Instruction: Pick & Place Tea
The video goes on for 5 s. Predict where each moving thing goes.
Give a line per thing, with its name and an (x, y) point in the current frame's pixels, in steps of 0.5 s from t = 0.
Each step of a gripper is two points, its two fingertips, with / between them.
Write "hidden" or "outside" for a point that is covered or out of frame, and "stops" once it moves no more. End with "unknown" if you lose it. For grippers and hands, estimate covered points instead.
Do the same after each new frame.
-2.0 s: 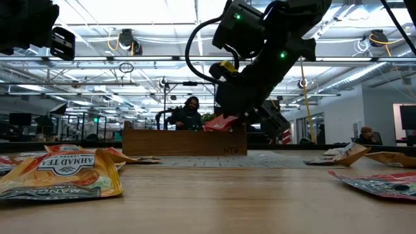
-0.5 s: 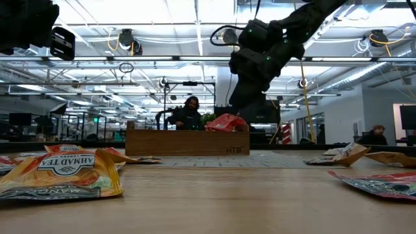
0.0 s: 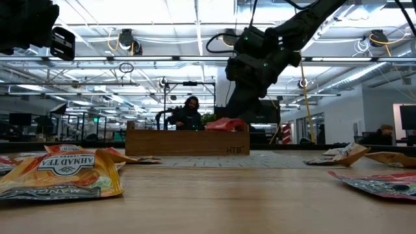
wooden tea box: (187, 142) (187, 142) (187, 142) (193, 142) stops
orange and black tea packet: (125, 157) (125, 157) (125, 157) (125, 157) (125, 157) (122, 157) (115, 158) (110, 159) stops
robot's right gripper: (225, 110)/(227, 116) (223, 105)/(223, 106) (224, 129)/(224, 129) (230, 129)/(230, 129) (229, 135)/(229, 135) (241, 149)/(241, 149) (230, 134)/(230, 134) (227, 92)/(226, 93) (231, 108)/(229, 116) (230, 118)/(228, 125) (235, 123)/(232, 132)

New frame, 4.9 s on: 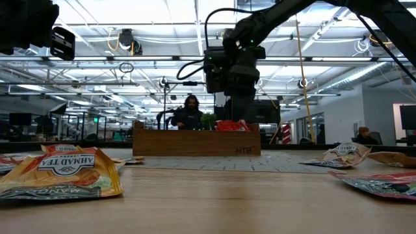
red tea packet: (232, 129) (234, 124) (234, 126) (231, 122) (228, 121) (224, 121) (219, 121) (216, 122) (215, 126) (216, 130) (216, 131)
wooden tea box: (196, 142) (196, 142) (196, 142) (196, 142) (193, 142) (188, 142) (184, 142) (181, 142) stops
robot's right gripper: (235, 123)/(233, 132) (237, 122)/(234, 132) (235, 128)/(232, 132) (229, 130)/(229, 130) (226, 123)/(226, 123) (222, 119)/(221, 119) (217, 127)/(217, 127) (214, 130)/(213, 129) (214, 131)/(211, 128) (207, 119)/(205, 115) (213, 108)/(213, 106)

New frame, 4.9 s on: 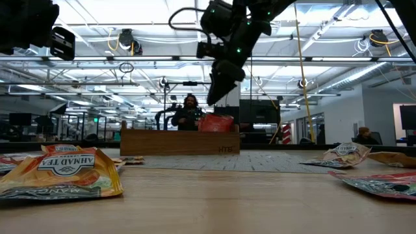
robot's right gripper: (209, 106)/(209, 104) (217, 111)/(217, 111) (210, 111)/(210, 111) (214, 102)/(214, 102) (209, 117)/(209, 117) (210, 133)/(210, 133) (212, 104)/(212, 104) (215, 130)/(215, 130) (216, 137)/(216, 137) (219, 132)/(219, 132) (265, 98)/(265, 98)

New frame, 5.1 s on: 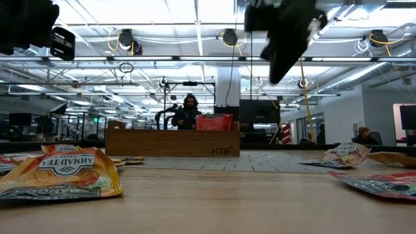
red strawberry tea packet: (385, 185) (385, 185) (388, 184) (390, 183) (389, 175) (352, 114) (232, 51) (221, 82) (215, 108) (213, 111) (211, 112)
robot's right gripper: (274, 82)/(274, 82) outside/(374, 123) outside/(350, 162) outside/(378, 208) (415, 203)/(397, 195) (327, 74)/(325, 75) (217, 40)/(217, 40) (206, 92)/(206, 92) (201, 110)/(201, 110) (205, 106)/(206, 106) (202, 114)/(203, 113)

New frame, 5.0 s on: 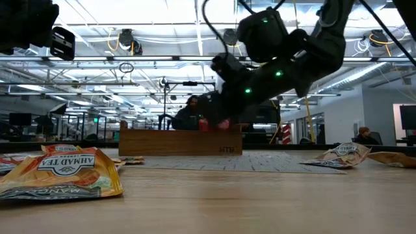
red strawberry tea packet: (211, 112) (211, 120) (212, 127) (214, 127) (215, 127) (215, 128) (217, 129) (221, 129) (225, 129) stops
orange tea packet: (67, 156) (67, 156) (67, 156) (67, 156) (67, 156) (67, 156) (65, 156) (61, 156) (57, 157) stops
orange and black tea packet: (110, 159) (110, 159) (110, 159) (110, 159) (110, 159) (110, 159) (107, 159) (100, 160) (94, 160) stops
robot's right gripper: (202, 114)/(203, 113) (204, 115)/(205, 115) (201, 127)/(204, 125) (196, 122)/(205, 116) (204, 70)/(208, 65) (212, 115)/(212, 115) (214, 138)/(214, 138) (221, 138)/(221, 138) (219, 128)/(219, 128) (215, 106)/(215, 106) (227, 116)/(227, 116)

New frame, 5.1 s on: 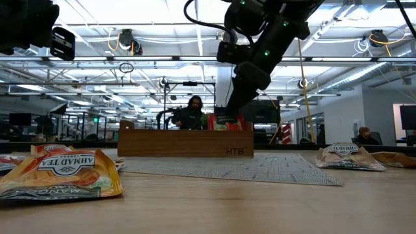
robot's left gripper: (58, 8)/(53, 5) (58, 8)/(53, 5) (58, 7)/(53, 4) (57, 12)/(51, 9) (74, 31)/(70, 28) (82, 27)/(79, 23) (83, 24)/(79, 20) (87, 31)/(84, 27) (124, 10)/outside (22, 112)/outside outside
robot's right gripper: (225, 114)/(225, 114) (219, 104)/(219, 104) (242, 56)/(242, 56) (261, 56)/(260, 58) (261, 56)/(259, 58) (261, 60)/(260, 62) (262, 65)/(261, 66) stops

